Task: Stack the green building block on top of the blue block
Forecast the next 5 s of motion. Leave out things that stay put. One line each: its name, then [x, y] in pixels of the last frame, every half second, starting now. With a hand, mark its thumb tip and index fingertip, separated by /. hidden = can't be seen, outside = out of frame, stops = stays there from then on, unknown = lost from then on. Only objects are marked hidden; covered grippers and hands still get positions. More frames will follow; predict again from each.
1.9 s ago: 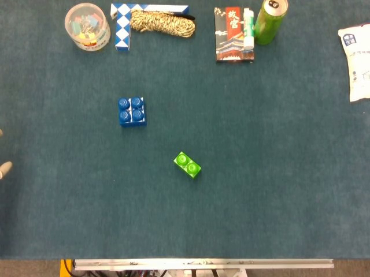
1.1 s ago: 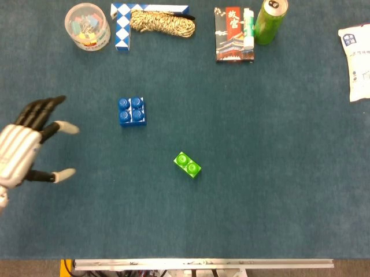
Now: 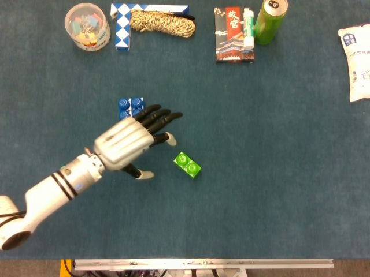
green building block: [187, 165] [187, 165] [187, 165] [188, 166] [188, 167] [188, 167] [188, 168] [184, 172] [181, 174] [160, 164] [135, 147]
five-fingered robot hand: [153, 175]/[175, 144] [163, 174]/[185, 148] [168, 175]/[188, 150] [173, 175]/[189, 153] [178, 179]/[192, 158] [185, 181]/[197, 162] [184, 181]/[195, 162] [183, 183]/[192, 165] [181, 183]/[188, 165] [161, 174]/[167, 156] [136, 157]/[140, 138]

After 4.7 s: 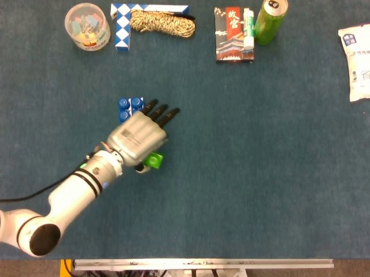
green building block: [148, 159] [126, 139] [124, 120] [126, 108] [124, 101] [124, 101] [126, 102] [127, 104] stops
five-fingered robot hand: [149, 168]/[154, 150] [127, 150]/[131, 130] [127, 130]/[127, 111] [129, 118]/[128, 99] [129, 110]/[126, 93] [129, 110]/[126, 92] [130, 111]/[128, 93] [132, 113]/[129, 95] [132, 115]/[132, 96] [125, 115]/[135, 77] [95, 125]/[108, 78]

